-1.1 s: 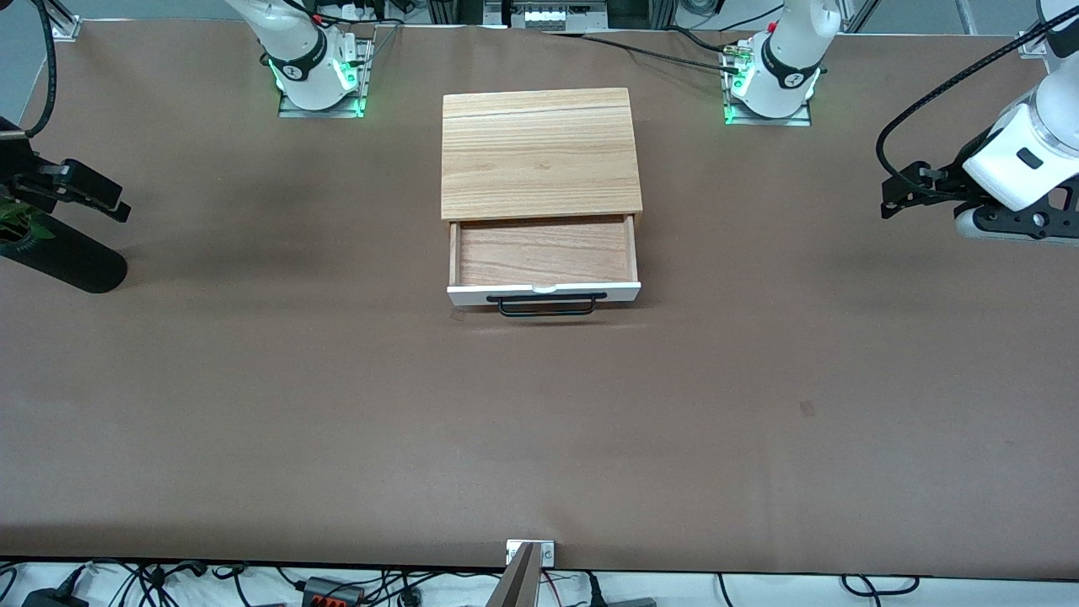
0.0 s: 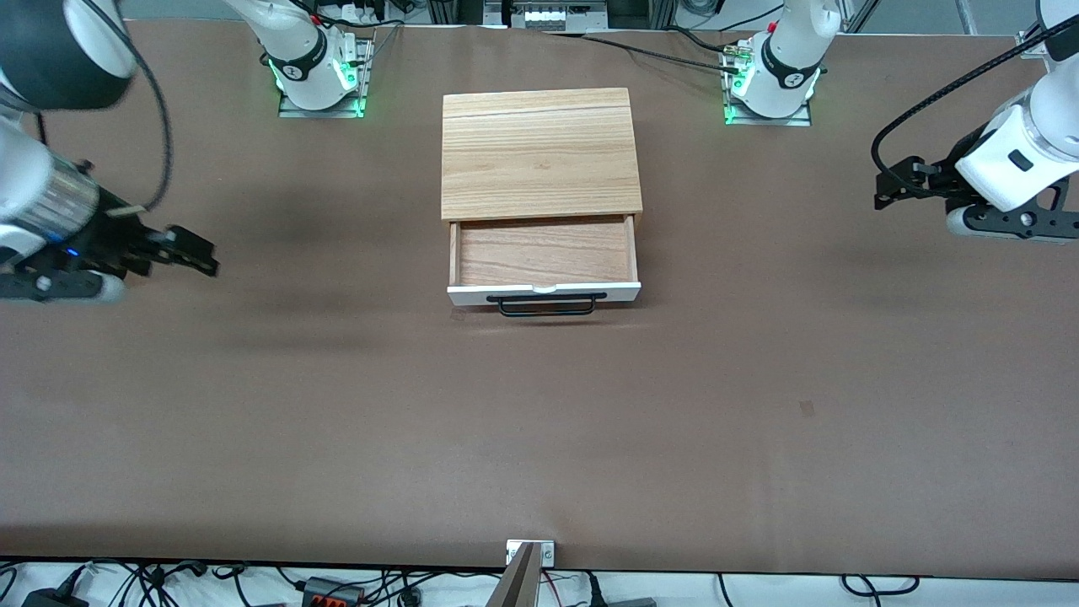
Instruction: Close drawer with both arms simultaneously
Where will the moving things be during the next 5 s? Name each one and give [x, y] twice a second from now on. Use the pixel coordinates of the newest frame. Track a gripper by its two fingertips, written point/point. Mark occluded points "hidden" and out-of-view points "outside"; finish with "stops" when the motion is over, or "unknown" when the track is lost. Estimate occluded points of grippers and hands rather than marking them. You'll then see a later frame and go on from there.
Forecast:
white-fronted wooden drawer: [543, 258] [543, 258] [543, 258] [543, 258] [543, 258] [543, 258] [543, 247] [542, 230] [541, 213] [541, 204] [541, 201]
robot's left gripper: [878, 204]/[943, 209] [826, 174]/[878, 184] [750, 219]/[788, 235] [655, 281]/[689, 297] [608, 314]/[637, 330] [590, 314]/[620, 330] [579, 290]/[608, 306] [571, 267]/[599, 284] [572, 247]/[599, 263] [576, 240]/[602, 253] [580, 233]/[606, 244]
robot's right gripper: [149, 271]/[210, 271] [293, 332]/[342, 335] [376, 360]/[417, 368] [404, 343]/[440, 352] [408, 312]/[445, 305] [414, 319]/[451, 312] [426, 300]/[464, 292] [426, 278]/[463, 270] [429, 254]/[466, 244] [434, 246]/[471, 235] [438, 242]/[475, 232]

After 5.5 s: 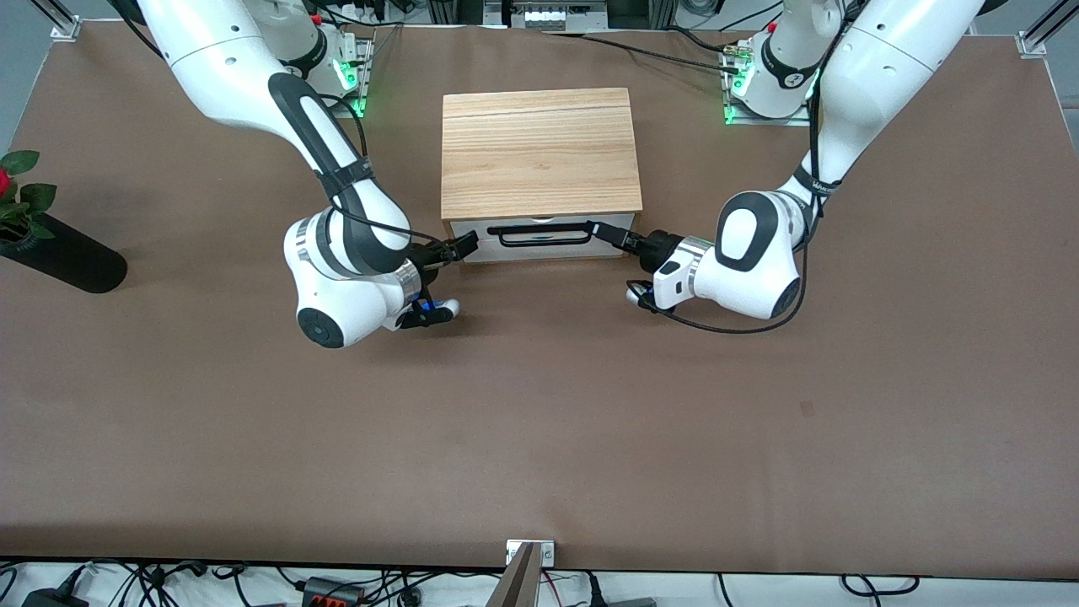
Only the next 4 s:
robot's left gripper: [586, 227]/[611, 238] [597, 237]/[622, 249] [709, 265]/[742, 291] [833, 271]/[889, 298] [900, 243]/[973, 248] [901, 235]/[968, 236] [893, 228]/[961, 231] [891, 219]/[958, 222] [891, 214]/[958, 218]
robot's right gripper: [436, 245]/[473, 235] [403, 296]/[440, 289] [307, 352]/[341, 353] [151, 377]/[191, 386] [62, 338]/[115, 349] [69, 277]/[127, 284] [113, 255]/[168, 272] [100, 244]/[160, 255] [99, 233]/[162, 240]

